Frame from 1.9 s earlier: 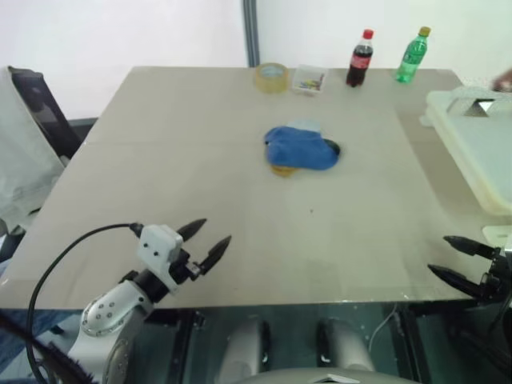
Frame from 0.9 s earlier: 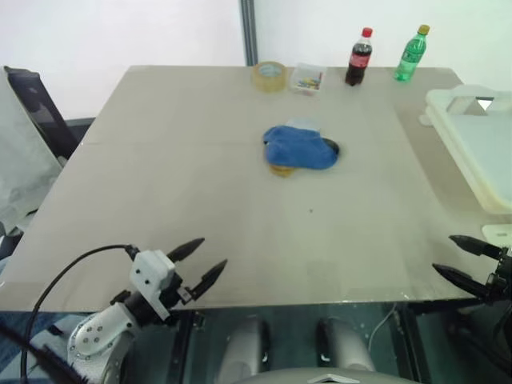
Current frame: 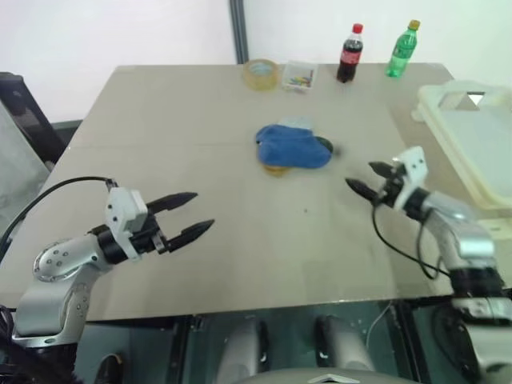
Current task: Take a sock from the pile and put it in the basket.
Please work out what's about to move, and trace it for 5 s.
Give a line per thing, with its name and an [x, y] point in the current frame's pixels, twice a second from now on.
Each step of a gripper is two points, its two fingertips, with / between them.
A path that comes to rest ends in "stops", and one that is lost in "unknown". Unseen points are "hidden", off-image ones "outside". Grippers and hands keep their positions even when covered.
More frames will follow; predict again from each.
blue sock: [294, 152] [293, 152] [292, 153] [309, 190] [330, 225] [335, 232] stops
left gripper: [198, 194]/[215, 220] [203, 200]/[219, 227] [200, 201]/[216, 227] [203, 208]/[218, 233] [210, 212]/[223, 238] [213, 214]/[225, 240] [209, 209]/[223, 234] [203, 197]/[220, 218] [197, 185]/[217, 202] [194, 183]/[214, 199] [193, 183]/[214, 199]
right gripper: [346, 179]/[368, 163] [318, 163]/[321, 159] [320, 167]/[322, 164] [338, 211]/[339, 207] [363, 237]/[364, 234] [378, 240]/[386, 228] [370, 212]/[385, 198] [334, 186]/[349, 175] [298, 160]/[312, 153] [296, 152]/[304, 146] [301, 149]/[303, 145]

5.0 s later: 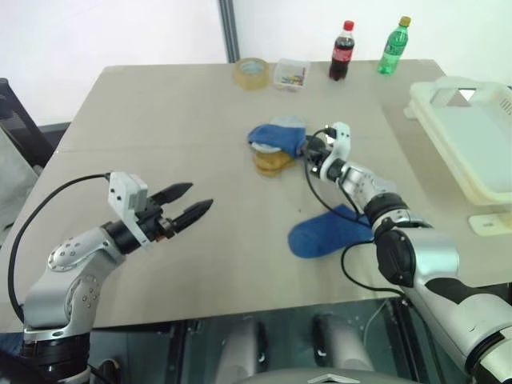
blue sock: [280, 138] [294, 154] [305, 167] [314, 173] [323, 180] [322, 187] [318, 197] stops
light grey socks: [279, 134] [290, 142] [294, 145] [296, 144] [298, 144] [298, 144] [298, 144] [298, 144] [298, 144] [298, 144] [305, 143]
mustard yellow socks: [278, 158] [284, 164] [287, 166] [290, 165] [293, 163] [294, 163] stops
dark green socks: [295, 145] [303, 153] [306, 157] [307, 157] [309, 158] [309, 158] [309, 158] [309, 158] [309, 158] [309, 158] [315, 158]
left gripper: [193, 183]/[214, 199] [194, 182]/[215, 199] [216, 180]/[235, 196] [249, 180]/[267, 193] [281, 179]/[299, 190] [286, 184]/[299, 191] [279, 199]/[284, 202] [282, 198]/[284, 202] [278, 198]/[279, 202] [279, 200]/[281, 202] [286, 200]/[287, 203]
right gripper: [301, 149]/[303, 145] [312, 177]/[314, 175] [328, 190]/[330, 187] [340, 192]/[342, 189] [353, 193]/[354, 191] [354, 199]/[355, 196] [354, 207]/[355, 204] stops

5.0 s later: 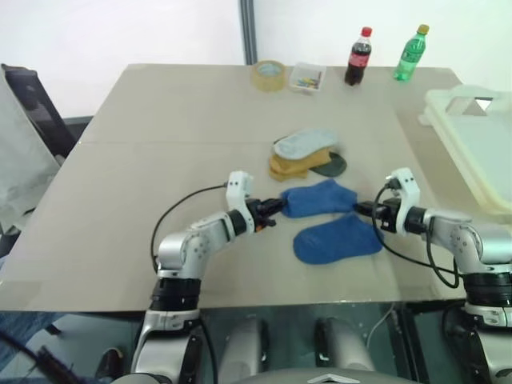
blue sock: [320, 199] [319, 199] [323, 201] [335, 219] [342, 232] [342, 234] [341, 236] [339, 237] [339, 238] [339, 238] [338, 230]
left gripper: [286, 200]/[287, 203] [284, 202]/[285, 205] [284, 203]/[286, 206] [288, 223]/[289, 226] [295, 238]/[297, 241] [295, 239]/[297, 241] [296, 239]/[297, 242] [297, 242]/[299, 246] [299, 244]/[300, 247] [300, 245]/[301, 248] [288, 232]/[297, 236]
right gripper: [353, 208]/[354, 206] [354, 203]/[355, 200] [362, 198]/[364, 195] [381, 220]/[383, 217] [389, 234]/[391, 231] [388, 237]/[390, 234] [385, 239]/[387, 235] [384, 236]/[384, 233] [363, 223]/[372, 214] [345, 226]/[357, 216] [343, 219]/[355, 211]

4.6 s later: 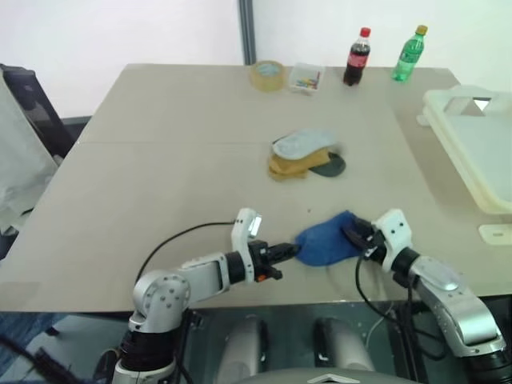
blue sock: [338, 241] [337, 230] [337, 220] [338, 218] [344, 218] [346, 218] [350, 217] [352, 216] [356, 217] [363, 220] [368, 219]
blue sock: [338, 238] [338, 228] [337, 218] [338, 215] [344, 216] [346, 216] [349, 215] [351, 213] [356, 214] [362, 217] [368, 217]
left gripper: [300, 246]/[302, 249] [286, 229]/[296, 233] [271, 212]/[291, 217] [304, 205]/[303, 210] [330, 210]/[322, 218] [336, 204]/[326, 222] [337, 187]/[329, 209] [346, 180]/[339, 205] [361, 181]/[352, 204] [368, 182]/[358, 203] [369, 182]/[359, 203]
right gripper: [342, 228]/[354, 218] [343, 217]/[356, 210] [344, 206]/[358, 202] [348, 206]/[361, 201] [350, 207]/[364, 202] [350, 208]/[364, 202] [350, 209]/[364, 202] [351, 213]/[365, 205] [354, 224]/[370, 210] [358, 230]/[380, 211] [362, 226]/[393, 205]

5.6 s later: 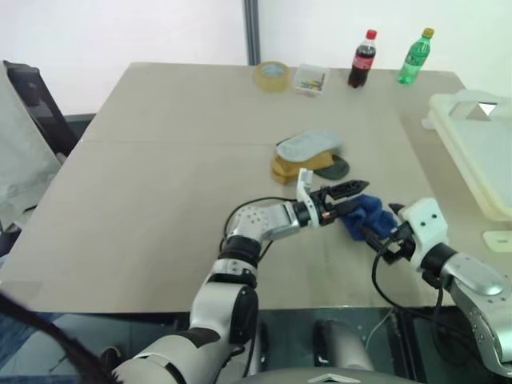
blue sock: [369, 219] [370, 218] [371, 214] [371, 211] [372, 207] [372, 203] [371, 197] [365, 193] [397, 179] [480, 144] [502, 159]
blue sock: [369, 217] [370, 215] [371, 211] [371, 208] [371, 205] [372, 201] [371, 195] [365, 193] [397, 179] [480, 144] [502, 159]
left gripper: [370, 183]/[359, 203] [371, 185]/[362, 205] [384, 178]/[377, 196] [389, 173]/[383, 188] [379, 173]/[372, 186] [371, 174]/[364, 185] [365, 178]/[365, 186] [337, 194]/[355, 206] [333, 179]/[353, 210] [337, 153]/[361, 180] [350, 145]/[375, 175]
right gripper: [359, 227]/[389, 205] [367, 216]/[387, 211] [368, 207]/[388, 204] [370, 203]/[388, 199] [373, 203]/[384, 200] [376, 203]/[382, 200] [378, 200]/[382, 197] [374, 197]/[378, 194] [408, 177]/[412, 174] [491, 137]/[494, 133] outside

